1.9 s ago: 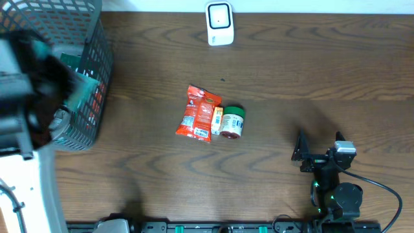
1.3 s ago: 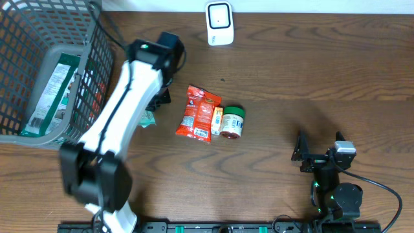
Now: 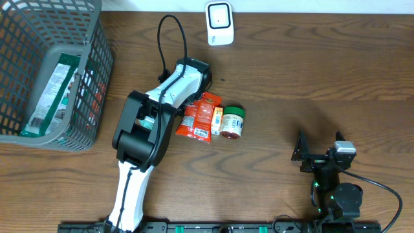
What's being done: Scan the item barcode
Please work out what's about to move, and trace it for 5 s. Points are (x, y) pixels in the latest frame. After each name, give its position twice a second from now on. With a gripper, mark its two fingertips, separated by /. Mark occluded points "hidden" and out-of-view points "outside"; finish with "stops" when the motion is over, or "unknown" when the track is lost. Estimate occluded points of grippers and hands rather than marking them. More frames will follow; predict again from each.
light teal packet: (151, 111) (152, 106) (157, 106) (162, 108) (164, 109) stops
robot's left gripper: (149, 113)/(151, 113) (145, 101)/(146, 102) (151, 101)/(152, 101) (161, 102)/(171, 106) (160, 97)/(178, 100) (155, 108)/(156, 107) (162, 121)/(163, 120) (162, 103)/(164, 102) (162, 105)/(169, 103) (174, 127)/(175, 127) (145, 100)/(147, 100)

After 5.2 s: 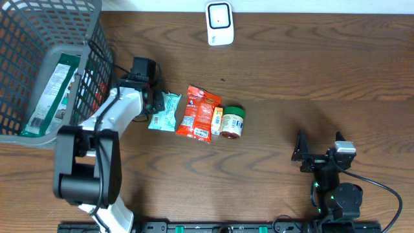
light teal packet: (164, 111) (173, 113) stops
robot's left gripper: (149, 107)/(151, 106) (160, 113)/(163, 113) (153, 106)/(161, 104) (37, 44)/(69, 31) (30, 75)/(63, 58) (63, 93)/(92, 79) (23, 82)/(58, 71) (71, 106)/(98, 103) (85, 104)/(103, 104) (88, 112)/(102, 110) (89, 110)/(90, 109)

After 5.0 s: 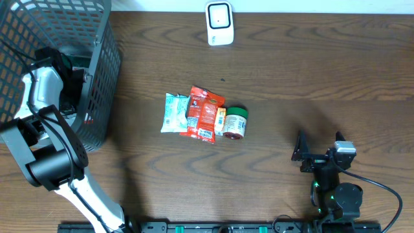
red stick sachet: (90, 104) (90, 62) (127, 47) (196, 66) (264, 86) (263, 93) hidden hidden (263, 96) stops
robot's left gripper: (89, 110)/(90, 109) (41, 53)/(42, 52) (133, 63)/(134, 62) (215, 86)/(217, 86) (260, 95)/(261, 95) (261, 100)/(262, 100) (252, 100)/(271, 99) (194, 50)/(219, 46) (2, 64)/(33, 40) (45, 98)/(77, 88) (67, 103)/(72, 102)
robot's right gripper: (301, 131)/(335, 133) (301, 131)/(335, 133) (301, 131)/(335, 133) (301, 131)/(335, 133) (316, 121)/(357, 121) (308, 91)/(347, 92) (305, 91)/(343, 92) (295, 92)/(329, 96) (284, 98)/(315, 102) stops

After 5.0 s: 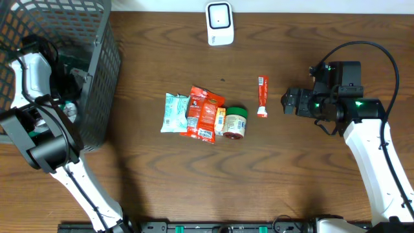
red stick sachet: (263, 96) (263, 96) (263, 96) hidden hidden hidden (252, 96) stops
green and white 3M pack: (61, 96) (32, 52) (78, 52) (163, 68) (249, 84) (281, 94) (277, 100) stops
robot's left gripper: (67, 103)/(72, 102) (22, 54)/(24, 53) (78, 45)/(80, 44) (255, 57)/(256, 57) (300, 83)/(301, 83) (276, 97)/(297, 90) (237, 74)/(263, 71) (127, 85)/(139, 82) (99, 88)/(133, 77) stops
robot's right gripper: (283, 99)/(313, 104) (287, 91)/(317, 95) (296, 84)/(328, 91) (342, 74)/(369, 92) (340, 81)/(367, 97) (340, 81)/(367, 98) (334, 91)/(360, 105) (285, 99)/(298, 100) (250, 93)/(268, 94) (245, 94)/(257, 95) (284, 95)/(299, 99)

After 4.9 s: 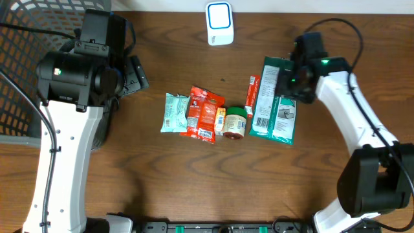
robot's left gripper: (97, 88)/(133, 76) (97, 88)/(133, 76) (97, 88)/(133, 76) (97, 88)/(133, 76) (96, 88)/(134, 76) (146, 64)/(153, 62) (264, 92)/(265, 92) (269, 108)/(270, 108) (269, 111)/(270, 111) stops
robot's right gripper: (277, 91)/(292, 94) (286, 111)/(305, 116) (284, 105)/(300, 108) (296, 115)/(296, 115) (294, 112)/(314, 116) (302, 100)/(322, 107) (304, 111)/(319, 119) (299, 112)/(314, 119) (286, 111)/(297, 114) (285, 112)/(294, 115) (279, 113)/(285, 114)

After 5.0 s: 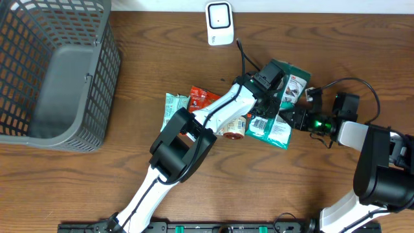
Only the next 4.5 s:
green and white 3M pack: (278, 104) (292, 98) (299, 96) (297, 96) (233, 81) (213, 60) (199, 29) (198, 25) (197, 21) (197, 19)
robot's left gripper: (270, 112)/(271, 112) (271, 112)/(272, 113) (254, 59)/(258, 60) (117, 50)/(127, 46) (98, 50)/(114, 43) (92, 55)/(121, 40) stops
robot's right gripper: (280, 113)/(284, 114) (284, 114)/(284, 114) (302, 117)/(302, 117) (293, 114)/(293, 114) (251, 98)/(251, 98) (224, 68)/(224, 68) (213, 31)/(213, 31) (206, 23)/(206, 23) (206, 20)/(206, 20) (206, 29)/(206, 29)

